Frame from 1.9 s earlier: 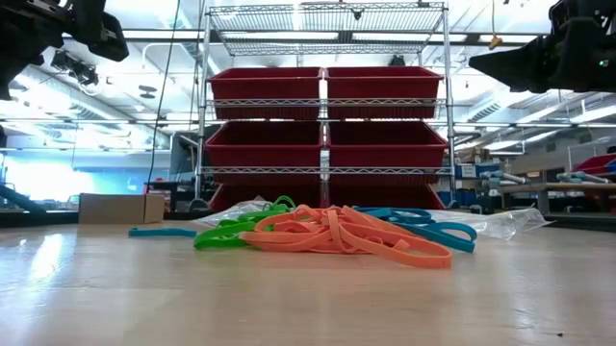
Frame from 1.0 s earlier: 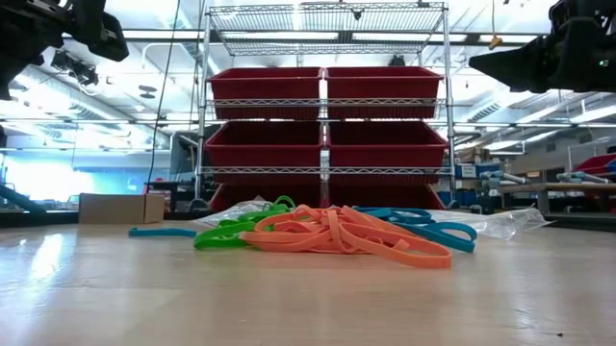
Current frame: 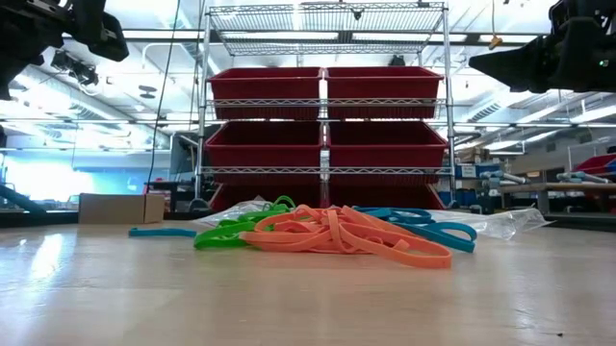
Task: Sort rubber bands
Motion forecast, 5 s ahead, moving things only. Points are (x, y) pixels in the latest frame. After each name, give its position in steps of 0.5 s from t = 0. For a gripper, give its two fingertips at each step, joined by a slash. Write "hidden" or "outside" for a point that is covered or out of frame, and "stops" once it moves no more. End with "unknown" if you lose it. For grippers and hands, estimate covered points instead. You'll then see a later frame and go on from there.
robot's right gripper: (469, 62)/(469, 62) (469, 62)/(469, 62) (469, 62)/(469, 62) (469, 62)/(469, 62) (469, 62)/(469, 62) (469, 61)/(469, 61) (488, 7)/(488, 7) (490, 2)/(490, 2) outside stops

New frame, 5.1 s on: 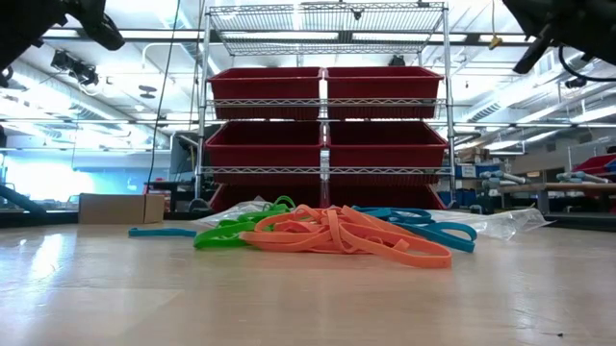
clear plastic zip bag: (243, 214) (243, 214) (243, 214) (243, 214) (243, 214) (243, 214) (246, 214) (259, 211) (309, 188) (345, 152) (324, 146)
robot's left gripper: outside outside outside outside (218, 32)/(215, 26) (244, 132)/(235, 138) (245, 202)/(232, 218) (258, 216)/(253, 225) (298, 180)/(298, 180) (332, 109)/(332, 109) (311, 113)/(311, 113)
robot's right gripper: outside outside (463, 38)/(463, 40) (389, 31)/(392, 44) (395, 47)/(394, 56) (414, 98)/(409, 105) (403, 126)/(399, 130) (389, 114)/(387, 120) (381, 104)/(379, 107) (354, 94)/(348, 88) (319, 109)/(316, 96)

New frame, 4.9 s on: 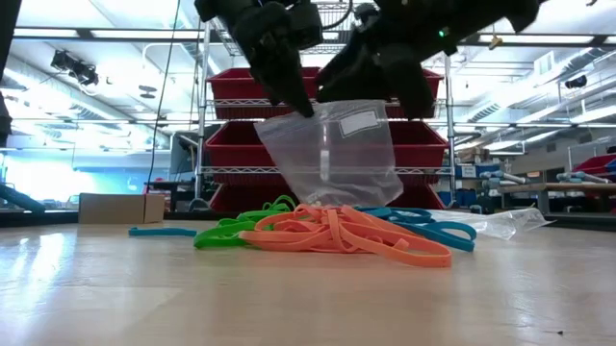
clear plastic zip bag: (331, 154) (297, 116) (295, 109) (310, 127) (327, 149) (322, 142) (317, 134) (310, 132) (315, 133) (327, 123) (340, 110)
robot's left gripper: (311, 114)/(311, 114) (321, 87)/(321, 87) (311, 100)/(311, 100) (317, 98)/(317, 98) (315, 99)/(315, 99) (314, 99)/(314, 99) (323, 94)/(323, 94) (323, 91)/(323, 91) (321, 84)/(319, 83) (315, 12)/(300, 5) (303, 13)/(278, 11)
robot's right gripper: (317, 97)/(315, 84) (336, 134)/(333, 123) (321, 109)/(319, 99) (325, 108)/(322, 95) (320, 101)/(318, 88) (316, 97)/(315, 84) (335, 131)/(331, 119) (336, 133)/(334, 128) (319, 97)/(319, 97) (336, 63)/(336, 63) (345, 53)/(345, 53)

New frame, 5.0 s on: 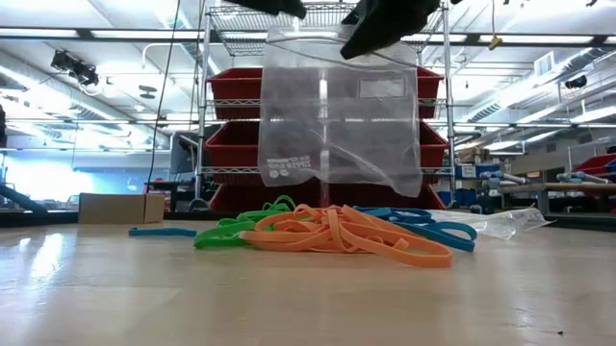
clear plastic zip bag: (340, 110) (333, 107) (348, 108) (346, 109) (331, 116) (316, 124) (300, 132) (220, 157) (187, 161) (175, 154) (175, 151)
robot's left gripper: (303, 13)/(278, 11) (305, 27)/(278, 26) (301, 52)/(274, 54) (300, 69)/(275, 70) (278, 86)/(265, 88) (278, 89)/(278, 90) (253, 105)/(253, 105) (185, 123)/(185, 123) (149, 128)/(149, 128) (141, 113)/(141, 113) (137, 110)/(137, 110)
robot's right gripper: (345, 53)/(345, 53) (342, 52)/(342, 52) (336, 50)/(336, 50) (335, 51)/(335, 51) (336, 48)/(336, 48) (336, 58)/(336, 58) (324, 58)/(317, 59) (343, 75)/(334, 77) (247, 169)/(248, 165) (177, 209)/(187, 206) (180, 233)/(192, 228)

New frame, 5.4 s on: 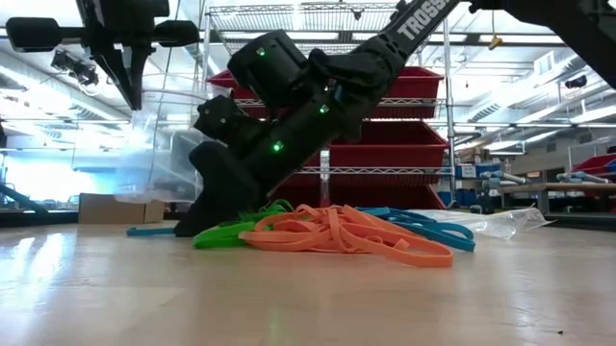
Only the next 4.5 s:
clear plastic zip bag: (175, 149) (170, 151) (177, 155) (188, 152) (199, 153) stops
blue rubber band: (161, 232) (191, 157) (197, 73) (207, 70) (216, 97) (199, 165) (179, 222) stops
blue rubber band: (388, 215) (388, 215) (388, 215) (388, 215) (388, 215) (388, 215) (388, 215) (380, 207) (345, 170) (336, 125)
robot's left gripper: (139, 109)/(139, 109) (129, 109)/(129, 109) (129, 121)/(129, 121) (144, 115)/(144, 115) (152, 123)/(152, 123) stops
robot's right gripper: (184, 247)/(186, 246) (209, 150)/(209, 150) (218, 51)/(218, 51) (229, 74)/(229, 74) (236, 83)/(237, 86) (299, 104)/(299, 107) (352, 197)/(349, 198) (357, 212)/(356, 212) (319, 117)/(319, 117) (296, 62)/(296, 62)

